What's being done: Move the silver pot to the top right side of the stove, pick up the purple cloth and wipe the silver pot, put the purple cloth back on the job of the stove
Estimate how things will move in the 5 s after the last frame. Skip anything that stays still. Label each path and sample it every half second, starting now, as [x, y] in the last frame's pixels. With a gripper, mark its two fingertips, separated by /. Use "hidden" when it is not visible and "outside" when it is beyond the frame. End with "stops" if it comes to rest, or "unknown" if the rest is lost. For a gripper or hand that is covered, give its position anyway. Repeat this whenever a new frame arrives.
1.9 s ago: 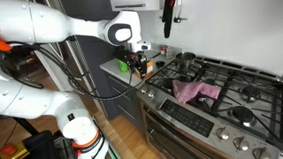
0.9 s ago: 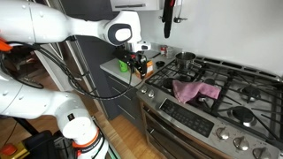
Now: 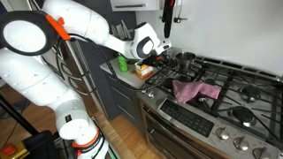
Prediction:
gripper: [175, 71]/[165, 69] [178, 70]/[168, 67] [185, 70]/[177, 66] [182, 70]/[176, 65] [182, 69]/[176, 65] [189, 63]/[183, 58] [187, 63]/[181, 56] [186, 66]/[181, 59] [187, 67]/[183, 61] [190, 67]/[189, 66] [193, 68]/[192, 68]

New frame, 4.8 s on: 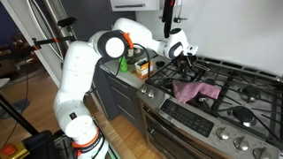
silver pot: [189, 63] [194, 64] [200, 65] [206, 66] [207, 67] [219, 69] [230, 71] [236, 74] stops
gripper: [192, 68]/[192, 68] [195, 70]/[195, 69] [202, 72]/[202, 72] [207, 74]/[207, 74] [207, 75]/[207, 74] [217, 79]/[217, 78] [227, 81]/[227, 80] [232, 83]/[233, 82] [235, 87]/[238, 81] [231, 79]/[236, 68] [220, 70]/[223, 61]

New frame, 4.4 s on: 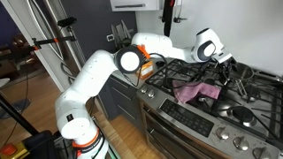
silver pot: [237, 75] [237, 75] [237, 75] [237, 75] [241, 76] [243, 77] stops
gripper: [233, 82]/[237, 72] [223, 70]/[226, 61] [216, 71]/[216, 64] [219, 74]/[218, 67] [222, 77]/[221, 74] [224, 77]/[224, 76] [227, 72]/[225, 67] [231, 69]/[227, 62] [236, 71]/[228, 65] [233, 70]/[226, 66] [232, 70]/[230, 69]

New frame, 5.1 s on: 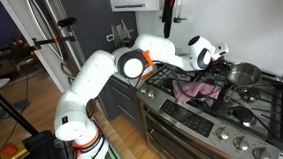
silver pot: [243, 77] [243, 77] [249, 78] [253, 79] stops
gripper: [231, 70]/[229, 69] [230, 70]/[229, 69] [237, 70]/[236, 69] [242, 70]/[241, 69] [242, 72]/[239, 70] [245, 75]/[235, 70] [242, 68]/[231, 62] [220, 69]/[212, 62] [211, 80]/[205, 73] [208, 90]/[201, 82] [213, 92]/[208, 87]

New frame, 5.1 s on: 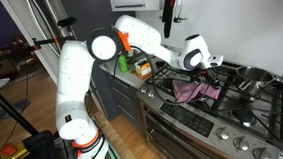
purple cloth: [194, 91] [194, 91] [194, 91] [194, 91] [194, 91] [197, 91] [210, 92] [221, 92] [224, 91] [233, 84] [241, 77]
gripper: [218, 89]/[214, 86] [224, 85]/[221, 83] [210, 83]/[203, 76] [209, 89]/[200, 82] [209, 94]/[201, 89] [208, 92]/[206, 91] [223, 90]/[222, 89] [237, 85]/[236, 84] [238, 85]/[237, 84] [244, 76]/[242, 75] [251, 65]/[249, 64]

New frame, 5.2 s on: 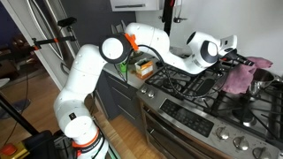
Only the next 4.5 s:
purple cloth: [244, 74] [241, 75] [237, 73] [237, 72] [247, 73] [243, 72] [234, 67] [237, 70] [240, 73] [235, 71]
gripper: [254, 64]/[251, 63] [251, 67]/[249, 65] [245, 65]/[244, 63] [245, 65]/[244, 63] [262, 68]/[260, 66] [254, 65]/[253, 64] [239, 59]/[237, 57] [247, 65]/[245, 64] [248, 67]/[246, 66] [237, 62]/[235, 61]

